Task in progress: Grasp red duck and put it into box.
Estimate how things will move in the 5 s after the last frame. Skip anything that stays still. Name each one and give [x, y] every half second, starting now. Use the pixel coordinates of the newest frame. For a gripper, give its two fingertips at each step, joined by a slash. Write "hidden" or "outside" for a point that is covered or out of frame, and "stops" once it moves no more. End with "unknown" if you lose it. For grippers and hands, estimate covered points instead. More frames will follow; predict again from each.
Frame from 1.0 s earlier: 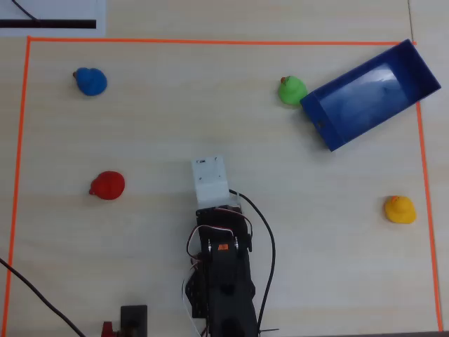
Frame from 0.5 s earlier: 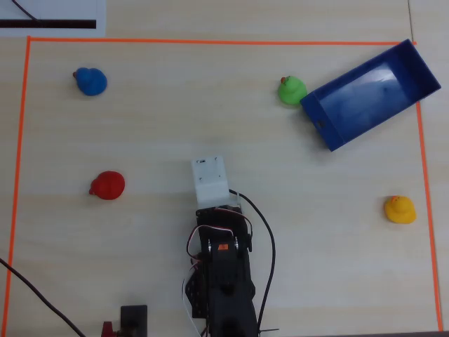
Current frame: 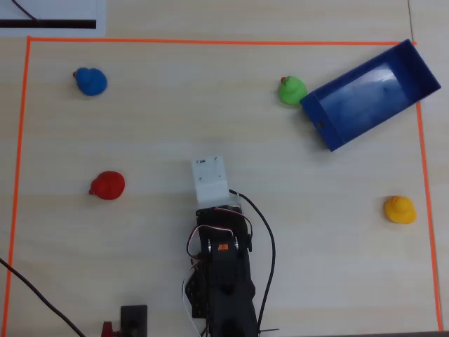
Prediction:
gripper: [218, 208]/[218, 208] [218, 208]/[218, 208] [218, 208]/[218, 208] [216, 206]/[216, 206] [177, 177]/[168, 183] [152, 186]/[129, 216] [123, 172]/[98, 202] [116, 165]/[89, 193] [120, 168]/[95, 192] [121, 154]/[111, 163] [138, 144]/[133, 147]

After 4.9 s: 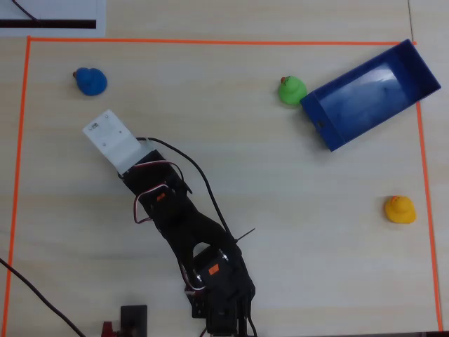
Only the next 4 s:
gripper: [130, 146]/[126, 149] [237, 111]/[232, 111] [366, 96]/[361, 93] [352, 87]/[348, 85] [363, 87]/[350, 79] [334, 87]/[333, 86] [221, 160]/[221, 160] [218, 206]/[218, 206] [218, 209]/[217, 209]

